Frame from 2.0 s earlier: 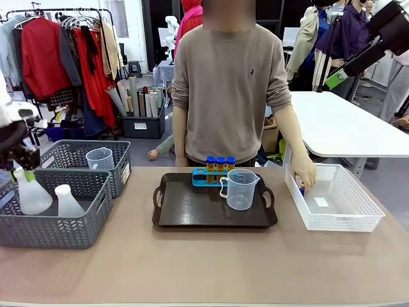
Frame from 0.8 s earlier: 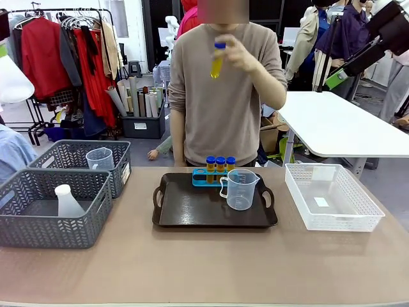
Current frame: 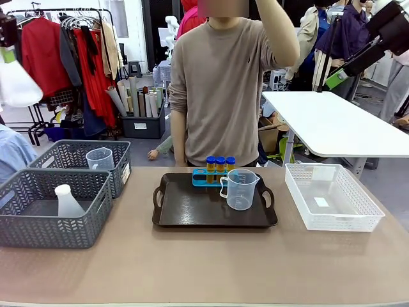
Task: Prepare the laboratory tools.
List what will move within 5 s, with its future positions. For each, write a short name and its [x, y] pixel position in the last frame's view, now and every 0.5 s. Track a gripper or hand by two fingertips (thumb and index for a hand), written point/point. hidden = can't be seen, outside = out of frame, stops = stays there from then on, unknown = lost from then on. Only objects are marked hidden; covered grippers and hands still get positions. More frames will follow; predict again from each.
translucent white conical flask: [19, 79] [73, 65] [113, 75] [141, 88] [135, 88] [128, 88] [129, 88] [155, 113] [183, 137] [187, 141] [189, 150]
blue-capped test tube with yellow liquid: hidden hidden hidden [214, 46] [207, 104] [201, 162] [201, 169] stops
hand on the right: outside outside outside [213, 40]/[213, 21] [209, 96]/[205, 86] [206, 152]/[197, 152] [212, 147]/[204, 145] [241, 157]/[240, 160] [270, 168]/[273, 176] [270, 167]/[273, 175] outside
hand on the left: [187, 173]/[183, 182] [187, 173]/[183, 182] [187, 173]/[183, 182] [187, 173]/[183, 182] [187, 173]/[183, 181] [187, 173]/[183, 181] [189, 172]/[186, 180] [192, 171]/[189, 180] [195, 171]/[192, 180] outside outside
robot's left gripper: [9, 61]/outside [63, 45]/[54, 42] [110, 57]/[104, 54] [137, 74]/[132, 71] [124, 71]/[119, 68] [121, 72]/[116, 69] [122, 72]/[117, 69] [151, 97]/[148, 93] [178, 125]/[178, 122] [182, 127]/[183, 124] [186, 140]/[187, 136]

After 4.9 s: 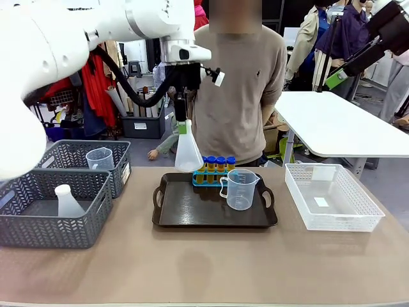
translucent white conical flask: [189, 147] [193, 161] [197, 174] [200, 184] [196, 189] stops
robot's left gripper: [184, 135]/[185, 132] [193, 155]/[194, 151] [197, 168]/[199, 164] [197, 174]/[199, 169] [195, 179]/[197, 174] [191, 180]/[194, 173] [190, 175]/[194, 164] [188, 164]/[191, 153] [188, 162]/[191, 152] [188, 161]/[191, 151] [175, 134]/[176, 123]

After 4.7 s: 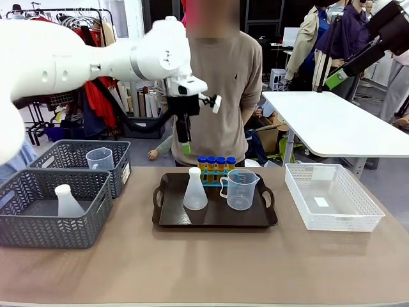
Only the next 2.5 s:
robot's left gripper: [187, 154]/[189, 143] [164, 124]/[165, 112] [139, 92]/[136, 81] [124, 76]/[121, 65] [119, 70]/[119, 60] [119, 73]/[119, 62]

